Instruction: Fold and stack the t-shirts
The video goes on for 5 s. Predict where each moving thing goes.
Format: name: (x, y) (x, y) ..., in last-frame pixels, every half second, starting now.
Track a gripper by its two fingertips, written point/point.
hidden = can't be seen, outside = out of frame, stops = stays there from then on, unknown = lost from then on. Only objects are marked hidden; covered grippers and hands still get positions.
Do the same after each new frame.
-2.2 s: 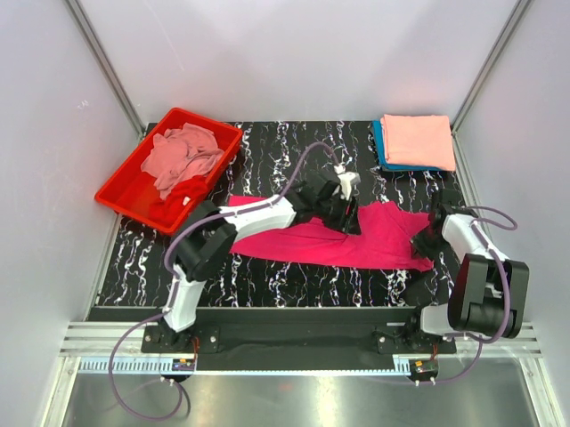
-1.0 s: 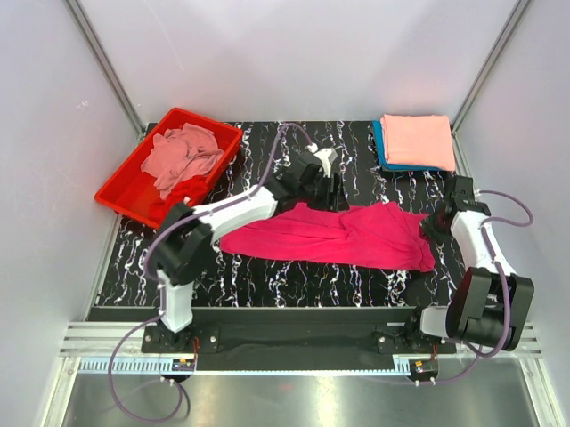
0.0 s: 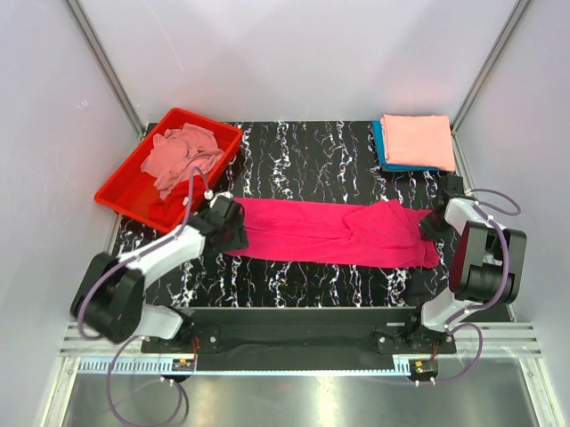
magenta t-shirt: (333, 233) (333, 233) (333, 233) (333, 233) (333, 233) (328, 237) (321, 239) (320, 233) (317, 226) (302, 219) (294, 210)
left gripper: (237, 250)/(248, 246) (228, 257)/(238, 253) (224, 255)/(234, 251) (233, 248)/(245, 244) (248, 241)/(260, 239) (235, 257)/(247, 252) (220, 244)/(233, 233) (219, 238)/(232, 231) (220, 237)/(233, 232) (225, 250)/(237, 246) (229, 260)/(240, 257)
right gripper: (419, 225)/(423, 238) (424, 224)/(429, 237) (427, 223)/(432, 237) (419, 226)/(424, 236) (407, 230)/(413, 236) (403, 231)/(410, 236) (395, 234)/(403, 249) (389, 209)/(397, 226) (378, 183)/(388, 203) (354, 168)/(364, 185) (337, 151)/(346, 165)

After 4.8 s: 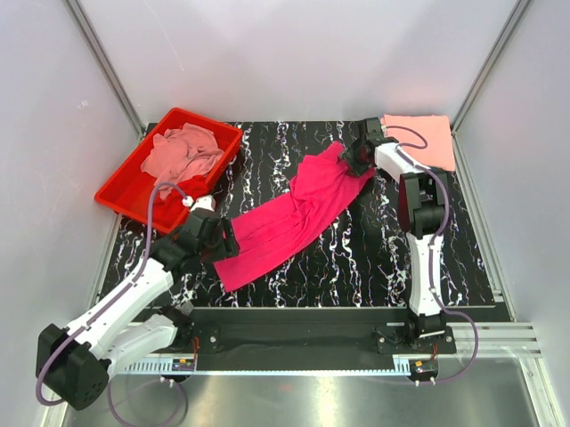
magenta t-shirt: (294, 215) (295, 206) (298, 207) (300, 209) (300, 213) (300, 213) (298, 214) (296, 214) (296, 214) (298, 214) (307, 215)
left gripper: (228, 257)/(240, 254) (235, 265)/(245, 261) (256, 272)/(265, 269) (279, 286)/(287, 283) (294, 303)/(301, 300) (296, 297)/(305, 291) (301, 302)/(309, 298) (307, 308)/(314, 304) (306, 308)/(313, 305) (306, 308)/(313, 306) (314, 311)/(322, 309)
right gripper: (339, 158)/(349, 174) (336, 139)/(346, 153) (348, 120)/(360, 133) (358, 131)/(370, 142) (361, 168)/(370, 178) (367, 156)/(374, 165) (365, 155)/(371, 162) (363, 153)/(368, 159) (366, 149)/(370, 154) (366, 144)/(371, 149) (368, 139)/(373, 143)

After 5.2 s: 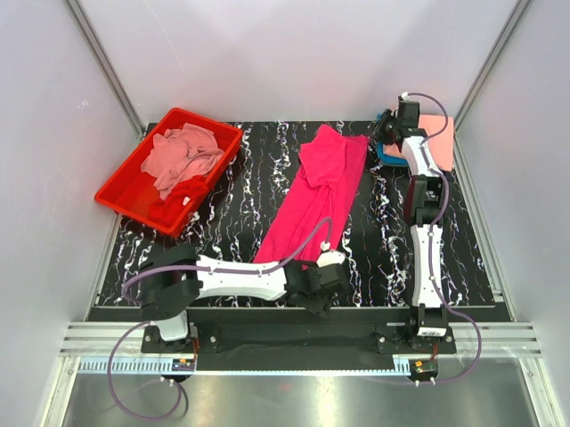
magenta t-shirt: (312, 215) (312, 215) (312, 215) (312, 215) (312, 215) (320, 225) (325, 229) stops
left gripper: (319, 313)/(327, 310) (282, 273)/(293, 270) (241, 264)/(253, 262) (244, 272)/(255, 270) (243, 273)/(254, 271) (253, 285)/(265, 284) (267, 301)/(279, 300) (280, 314)/(290, 315) (281, 315)/(290, 315) (281, 313)/(285, 313) (283, 311)/(288, 310)
right gripper: (370, 137)/(374, 141) (354, 160)/(364, 169) (324, 241)/(338, 250) (314, 288)/(326, 298) (307, 297)/(316, 303) (334, 309)/(339, 313) (348, 315)/(352, 319) (355, 318)/(359, 322) stops

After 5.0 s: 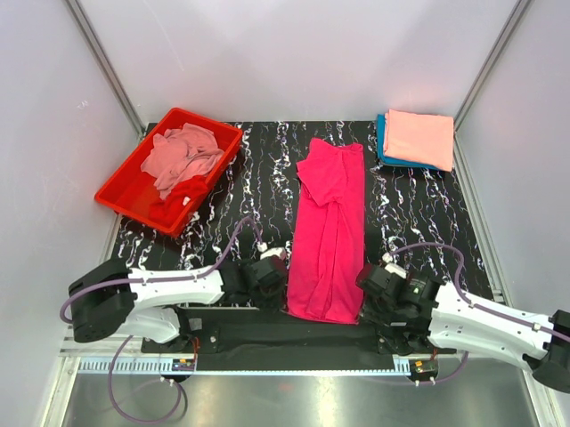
magenta t-shirt: (328, 231) (330, 216) (330, 201) (331, 195) stops
left gripper: (283, 310)/(288, 310) (293, 261)/(297, 259) (293, 209)/(298, 208) (297, 191)/(301, 189) (300, 189)/(306, 187) (295, 195)/(305, 195) (301, 198)/(311, 197) (298, 187)/(309, 186) (283, 203)/(295, 201) (286, 224)/(298, 222) (292, 237)/(302, 235)
right gripper: (358, 317)/(362, 320) (351, 272)/(356, 275) (355, 215)/(361, 218) (358, 195)/(364, 198) (359, 189)/(365, 192) (358, 195)/(368, 198) (356, 196)/(366, 198) (358, 192)/(368, 195) (356, 211)/(369, 217) (356, 233)/(369, 239) (358, 245)/(369, 249)

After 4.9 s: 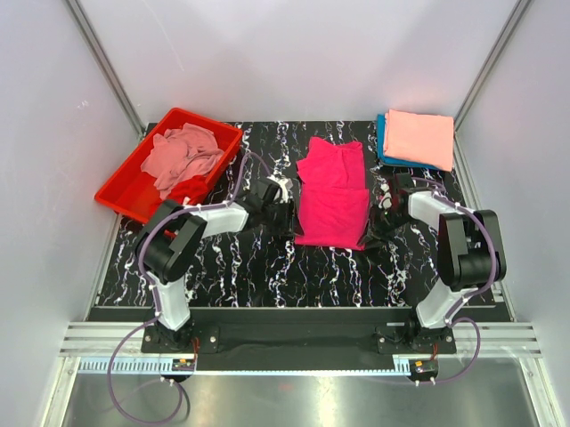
magenta t-shirt: (332, 194) (331, 197) (321, 219) (317, 225) stops
left gripper: (292, 236)/(304, 234) (290, 242)/(296, 241) (278, 267)/(283, 266) (274, 276)/(286, 274) (274, 276)/(287, 274) (274, 276)/(287, 273) (274, 277)/(288, 274) stops
right gripper: (358, 244)/(370, 248) (360, 251)/(365, 254) (358, 272)/(363, 275) (358, 277)/(370, 290) (350, 280)/(363, 292) (352, 287)/(363, 293) (350, 284)/(359, 291) (352, 283)/(361, 290) (353, 277)/(363, 290) (350, 277)/(360, 288) (351, 282)/(358, 288)

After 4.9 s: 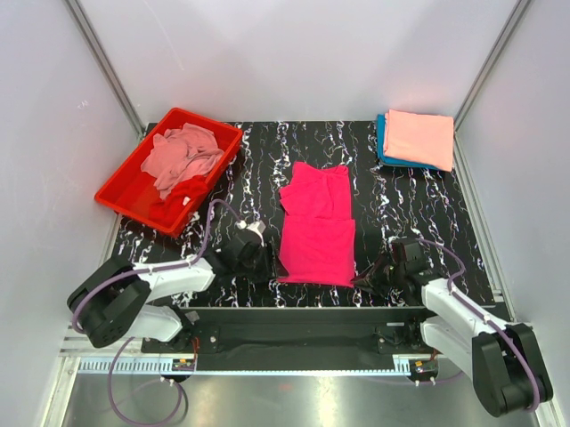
magenta t-shirt: (317, 225) (317, 225) (313, 230) (313, 229) (315, 218) (315, 204) (312, 191) (310, 188) (310, 188) (310, 189) (310, 184)
left gripper: (274, 280)/(289, 276) (278, 282)/(283, 279) (273, 290)/(277, 287) (273, 285)/(277, 282) (279, 251)/(284, 249) (282, 202)/(286, 200) (284, 159)/(289, 156) (280, 149)/(292, 144) (285, 155)/(299, 150) (296, 165)/(309, 162) (289, 151)/(303, 144)
right gripper: (351, 281)/(359, 288) (351, 283)/(355, 286) (354, 278)/(359, 281) (355, 274)/(360, 278) (355, 245)/(360, 249) (352, 199)/(356, 202) (352, 160)/(357, 164) (346, 151)/(355, 160) (342, 162)/(353, 166) (332, 170)/(346, 174) (333, 154)/(346, 162)

